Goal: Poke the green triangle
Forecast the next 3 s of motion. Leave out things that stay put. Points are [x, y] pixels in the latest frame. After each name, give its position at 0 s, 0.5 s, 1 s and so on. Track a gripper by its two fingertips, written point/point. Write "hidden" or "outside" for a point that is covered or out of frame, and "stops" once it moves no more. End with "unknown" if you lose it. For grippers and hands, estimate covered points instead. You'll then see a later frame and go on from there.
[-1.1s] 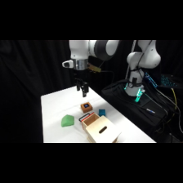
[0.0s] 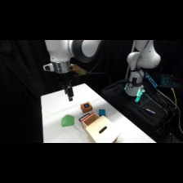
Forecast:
robot gripper: [71, 100]/[66, 93] [67, 105]/[64, 100] [64, 110]/[62, 106] [63, 114]/[62, 112] [64, 119]/[64, 118] [64, 120]/[64, 119] [62, 117]/[62, 116]

